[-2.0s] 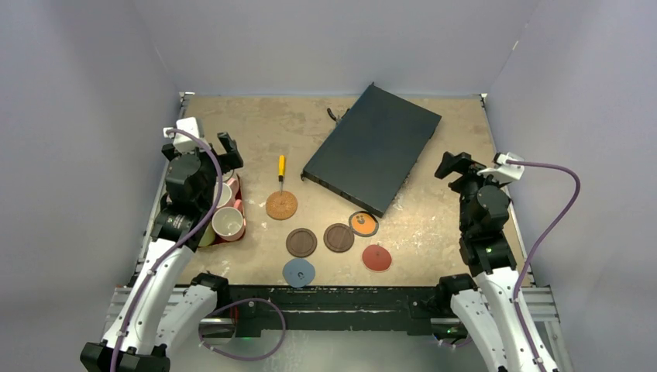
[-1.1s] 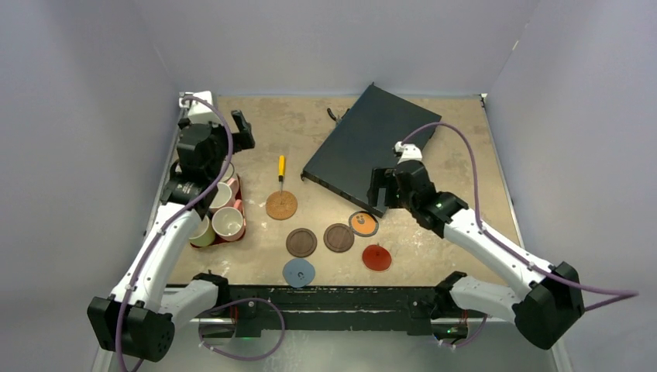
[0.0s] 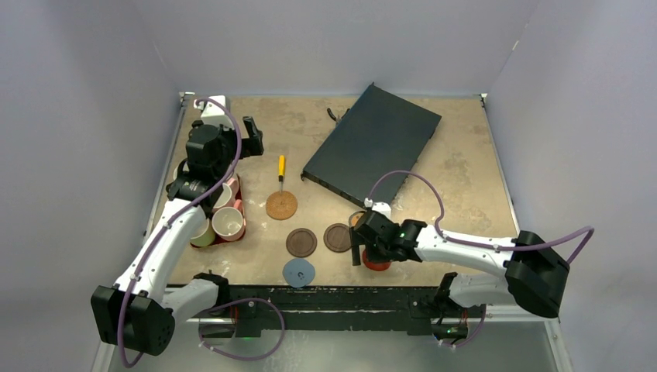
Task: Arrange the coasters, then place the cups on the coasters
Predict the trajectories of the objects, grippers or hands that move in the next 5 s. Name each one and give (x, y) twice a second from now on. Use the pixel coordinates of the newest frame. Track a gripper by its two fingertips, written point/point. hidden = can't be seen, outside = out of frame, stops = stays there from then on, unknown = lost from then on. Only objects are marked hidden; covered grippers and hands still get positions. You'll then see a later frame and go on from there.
robot's right gripper: (351, 259)/(379, 257) (358, 262)/(386, 261) (360, 260)/(389, 261) (365, 262)/(394, 263) (365, 264)/(394, 265) (364, 265)/(393, 265) (367, 259)/(396, 262) (368, 254)/(396, 257) (361, 270)/(391, 272) (366, 274)/(393, 278) (366, 274)/(393, 277)

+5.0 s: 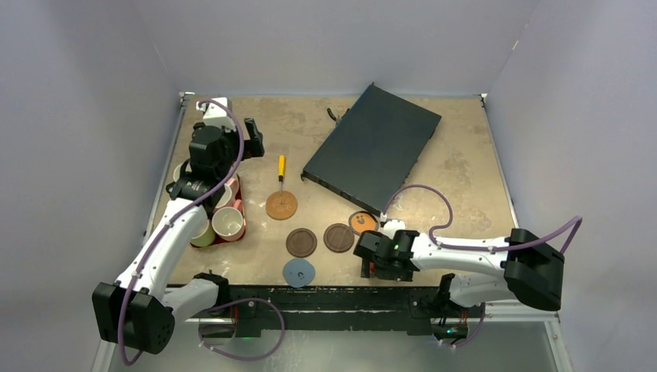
red round coaster: (382, 262) (386, 253) (391, 241) (399, 232) (405, 225) (409, 218) (416, 206) (428, 191) (441, 177) (450, 163) (453, 155)
robot's right gripper: (366, 273)/(393, 276) (370, 258)/(395, 263) (375, 243)/(400, 249) (381, 230)/(405, 239) (391, 224)/(414, 234) (397, 216)/(420, 227) (401, 204)/(424, 215) (416, 186)/(439, 198) (433, 170)/(455, 183) (441, 156)/(462, 168) (443, 144)/(464, 156)

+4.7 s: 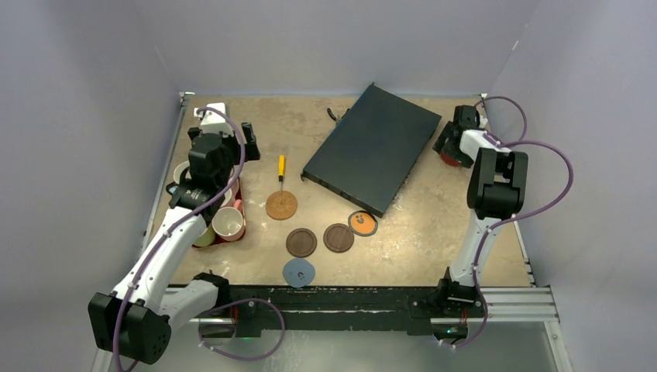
orange coaster with black rim: (363, 223) (363, 223) (363, 223) (363, 223) (363, 223) (363, 223) (364, 224) (371, 228) (391, 238) (399, 240) (399, 240)
robot's right gripper: (442, 149)/(463, 161) (442, 143)/(465, 156) (447, 141)/(471, 154) (401, 141)/(430, 146) (336, 201)/(361, 195) (316, 224)/(340, 216) (317, 221)/(342, 213) (321, 221)/(347, 216) (344, 233)/(372, 230) (356, 232)/(384, 230) (373, 245)/(402, 250)

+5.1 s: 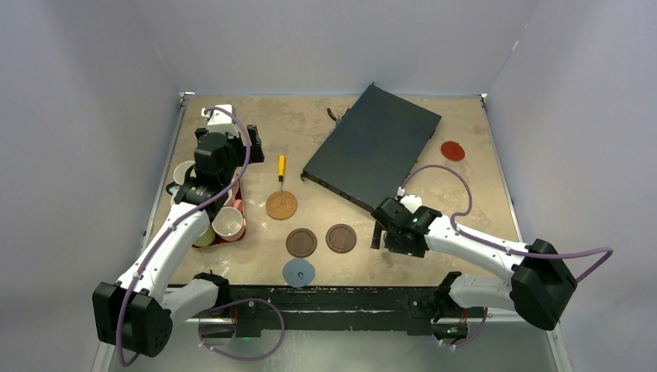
orange coaster with black rim: (399, 240) (399, 240) (397, 239) (397, 236) (404, 230) (410, 219) (418, 206) (428, 192) (435, 183) (438, 177) (439, 175)
robot's right gripper: (376, 244)/(405, 251) (382, 241)/(410, 250) (379, 238)/(406, 247) (381, 234)/(406, 244) (390, 226)/(415, 237) (394, 213)/(418, 226) (406, 199)/(429, 213) (417, 186)/(439, 200) (422, 176)/(444, 189) (427, 170)/(449, 184) (427, 168)/(450, 181)

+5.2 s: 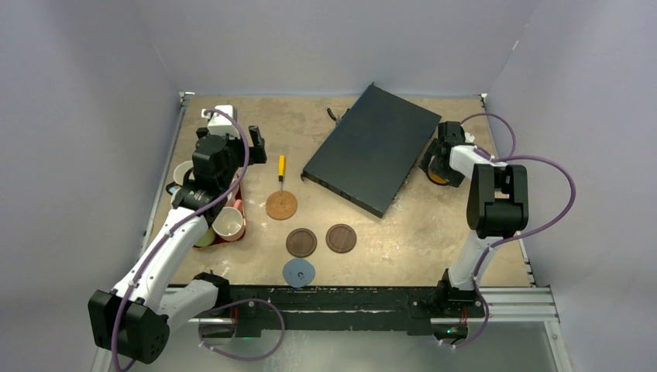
dark brown wooden coaster: (341, 238) (341, 238) (341, 238) (341, 238) (341, 238) (341, 238) (341, 238) (341, 239) (343, 240) (346, 242) (353, 247)
robot's right gripper: (427, 168)/(450, 181) (425, 170)/(448, 183) (427, 166)/(452, 180) (372, 168)/(397, 167) (331, 231)/(356, 221) (316, 240)/(342, 228) (316, 227)/(341, 215) (319, 229)/(343, 216) (323, 232)/(347, 220) (326, 239)/(349, 225) (335, 243)/(359, 233)

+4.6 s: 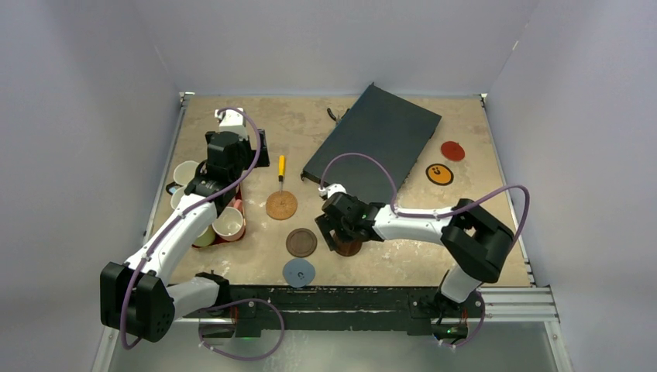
dark brown wooden coaster: (347, 243) (355, 248) (370, 251) (377, 252) (377, 252) (377, 252) (377, 252) (376, 251) (374, 250) (379, 244) (383, 240)
robot's right gripper: (328, 241)/(351, 228) (337, 244)/(362, 235) (357, 239)/(385, 237) (361, 230)/(390, 230) (356, 242)/(386, 247) (358, 252)/(387, 259) (359, 256)/(387, 263) (359, 255)/(388, 262) (355, 251)/(384, 257) (361, 244)/(388, 251) (369, 239)/(394, 247)

